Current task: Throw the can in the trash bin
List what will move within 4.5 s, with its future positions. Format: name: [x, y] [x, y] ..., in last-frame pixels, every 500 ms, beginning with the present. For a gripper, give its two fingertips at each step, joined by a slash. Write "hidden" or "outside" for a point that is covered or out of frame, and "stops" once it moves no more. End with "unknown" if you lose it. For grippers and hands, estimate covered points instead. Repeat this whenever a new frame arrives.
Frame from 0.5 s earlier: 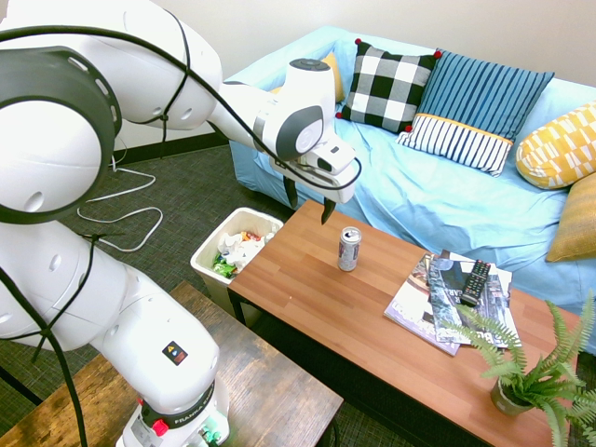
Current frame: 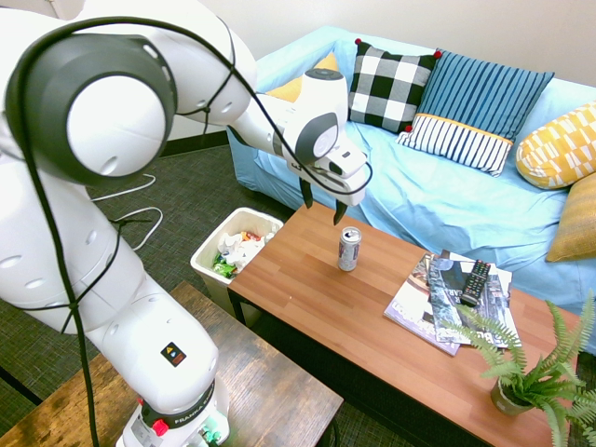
silver soda can: [349, 249] [349, 249] [349, 249] [349, 249] [350, 250] [349, 249] [333, 218] [270, 201] [233, 216] [235, 219]
gripper: [334, 221]/[309, 205] [357, 230]/[336, 214] [358, 241]/[339, 225] [358, 250]/[339, 235] [357, 251]/[339, 236] [360, 251]/[344, 238] [349, 224]/[339, 217] [273, 195]/[263, 192] [238, 210]/[228, 208] [239, 213]/[230, 211]

